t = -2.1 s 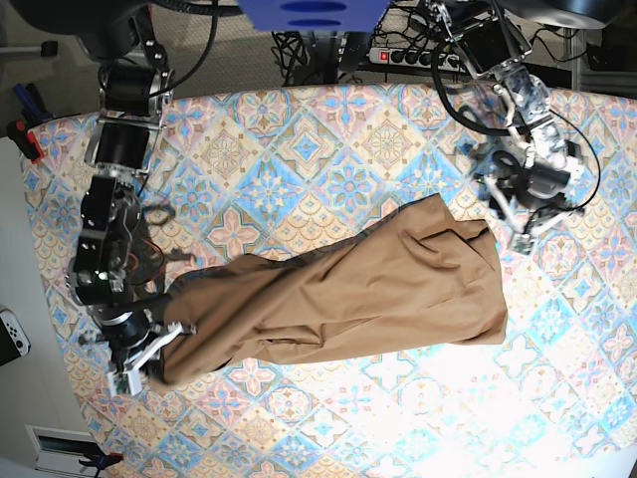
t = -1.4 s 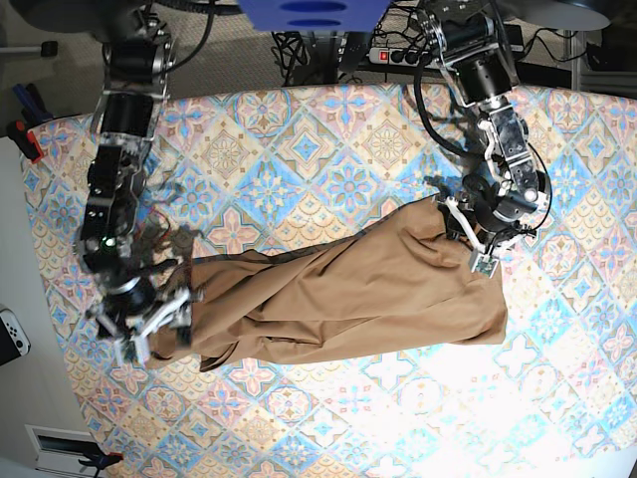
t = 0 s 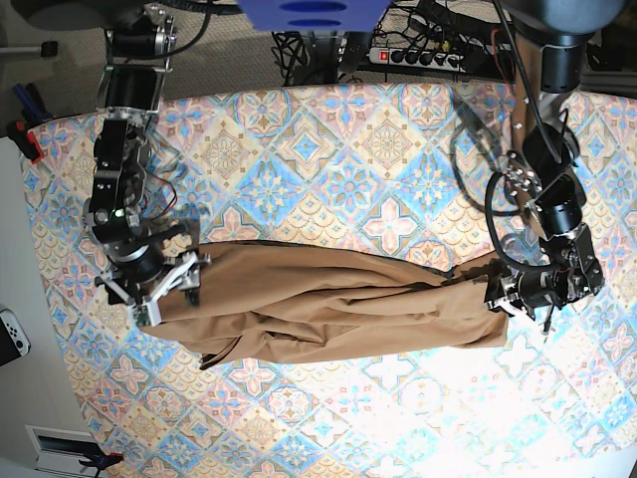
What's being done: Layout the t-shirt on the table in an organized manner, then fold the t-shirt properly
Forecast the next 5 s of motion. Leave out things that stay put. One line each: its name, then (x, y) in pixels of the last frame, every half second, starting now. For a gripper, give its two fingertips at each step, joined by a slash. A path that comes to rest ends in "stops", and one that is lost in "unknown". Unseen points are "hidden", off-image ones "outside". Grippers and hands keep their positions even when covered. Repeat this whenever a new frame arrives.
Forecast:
brown t-shirt: (318, 303) (316, 303) (315, 303) (315, 303) (316, 303) (302, 288) (277, 262) (277, 263) (284, 271) (284, 270) (285, 279)
robot's left gripper: (500, 308)/(499, 308) (522, 292)/(498, 290) (519, 293)/(491, 285) (521, 291)/(493, 282) (519, 282)/(492, 274) (520, 284)/(493, 276) (510, 275)/(483, 267) (492, 275)/(465, 265) (456, 284)/(431, 272) (434, 261)/(415, 250) (454, 302)/(452, 301)
robot's right gripper: (187, 289)/(149, 292) (186, 278)/(147, 281) (177, 256)/(141, 252) (205, 233)/(173, 227) (218, 249)/(189, 244) (212, 244)/(211, 245) (171, 200)/(169, 200) (153, 268)/(152, 268) (148, 260)/(147, 260) stops

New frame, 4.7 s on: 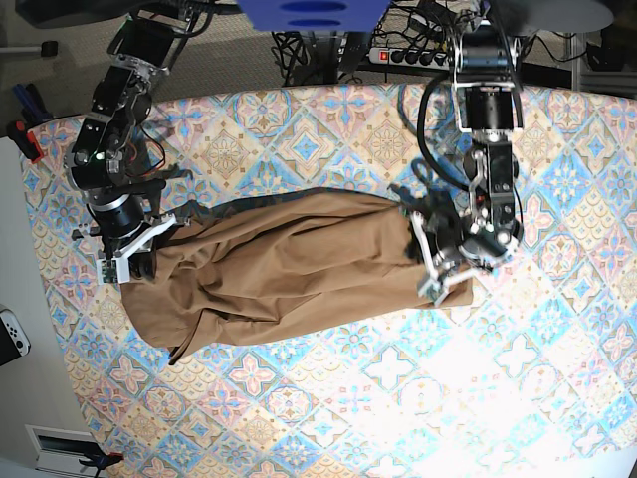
brown t-shirt: (284, 269) (287, 286) (291, 286) (308, 291) (318, 294) (313, 294) (306, 295) (306, 295) (310, 295) (318, 296) (320, 296)
robot's left gripper: (421, 262)/(419, 262) (475, 339)/(473, 338) (471, 351)/(469, 351) (501, 348)/(472, 343) (505, 325)/(473, 317) (503, 321)/(472, 312) (502, 315)/(472, 307) (504, 313)/(473, 305) (504, 312)/(473, 303) (502, 301)/(472, 292) (502, 301)/(472, 293)
robot's right gripper: (147, 259)/(146, 259) (148, 251)/(147, 251) (152, 232)/(151, 232) (150, 279)/(149, 279) (180, 295)/(161, 297) (129, 306)/(80, 301) (162, 258)/(131, 249) (170, 243)/(142, 231) (190, 277)/(189, 277) (275, 278)/(274, 279) (297, 282)/(264, 310)

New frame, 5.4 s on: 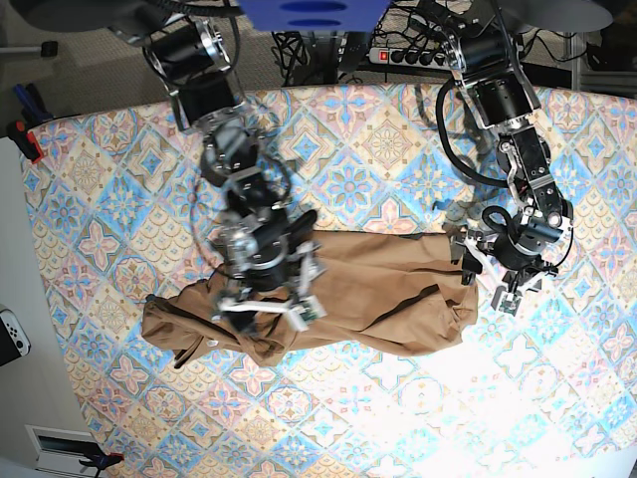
brown t-shirt: (320, 297) (320, 297) (320, 297) (320, 297) (314, 296) (303, 294) (301, 293) (301, 294) (301, 294) (293, 291) (273, 286)
robot's right gripper: (279, 297)/(240, 320) (254, 304)/(213, 318) (253, 276)/(215, 291) (245, 274)/(209, 288) (206, 290)/(205, 290) (195, 305)/(193, 305) (197, 312)/(196, 312) (204, 299)/(192, 302) (200, 294)/(190, 296) (144, 288)/(143, 288) (135, 246)/(135, 245)

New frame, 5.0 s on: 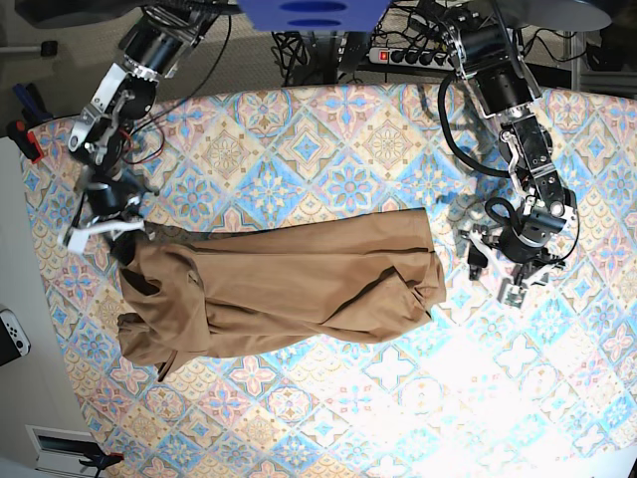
brown t-shirt: (273, 286) (271, 284) (271, 284) (271, 284) (271, 284) (271, 284) (271, 284) (271, 284) (266, 281) (242, 276) (211, 269)
robot's left gripper: (505, 293)/(475, 285) (504, 293)/(473, 284) (504, 293)/(473, 284) (503, 289)/(472, 280) (503, 289)/(472, 280) (503, 289)/(473, 280) (503, 289)/(472, 280) (506, 292)/(475, 283) (505, 287)/(474, 277) (494, 283)/(463, 272) (384, 265)/(354, 241)
robot's right gripper: (135, 246)/(135, 245) (171, 210)/(168, 207) (146, 220)/(136, 212) (130, 227)/(110, 215) (147, 267)/(126, 257) (148, 253)/(122, 248) (143, 234)/(117, 232) (146, 230)/(122, 227) (140, 231)/(129, 230) (70, 271)/(69, 271) (97, 239)/(96, 239)

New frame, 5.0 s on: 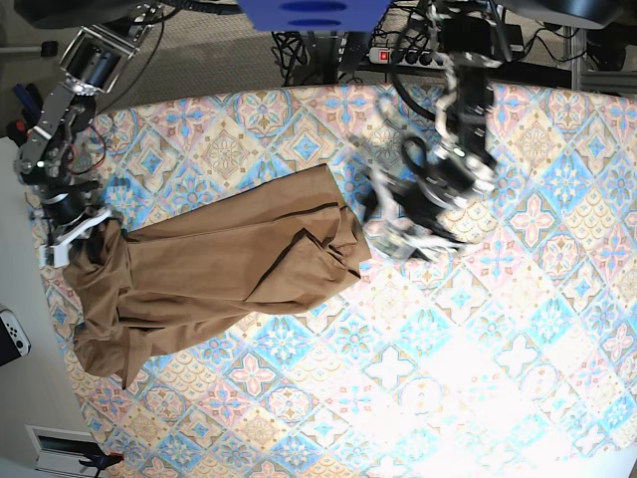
robot's left gripper: (384, 265)/(354, 241) (356, 246)/(327, 223) (320, 235)/(297, 208) (320, 243)/(299, 216) (297, 219)/(297, 219) (318, 248)/(299, 223) (326, 262)/(309, 237) (318, 255)/(305, 233) (315, 243)/(303, 222) (317, 251)/(305, 230) (314, 245)/(302, 224)

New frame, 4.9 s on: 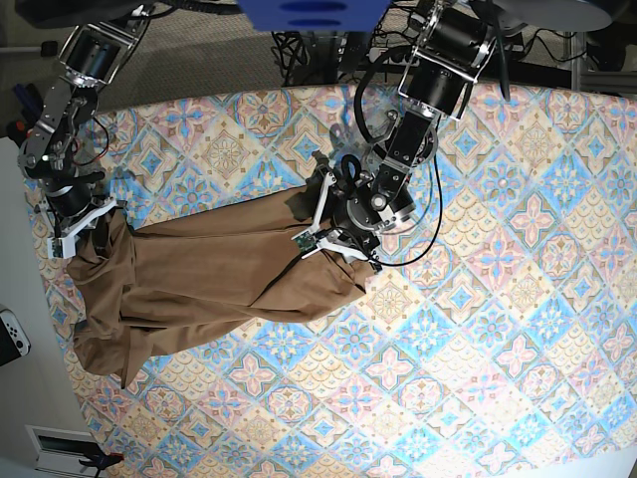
brown t-shirt: (212, 275) (212, 275) (209, 278) (211, 289) (225, 305) (244, 356) (263, 408) (262, 418) (248, 388) (256, 323) (260, 286)
robot's left gripper: (314, 244)/(302, 224) (305, 234)/(304, 233) (316, 238)/(316, 237) (326, 290)/(325, 288) (408, 369)/(407, 368) (442, 445)/(441, 444) outside outside (453, 459)/(452, 458) (436, 300)/(435, 299) (424, 208)/(423, 207)
robot's right gripper: (103, 229)/(102, 229) (103, 229)/(101, 229) (101, 227)/(100, 227) (101, 228)/(100, 228) (100, 254)/(99, 254) (93, 361)/(91, 361) (80, 418)/(79, 417) outside (54, 380)/(53, 379) (102, 274)/(101, 273) (107, 177)/(106, 177)

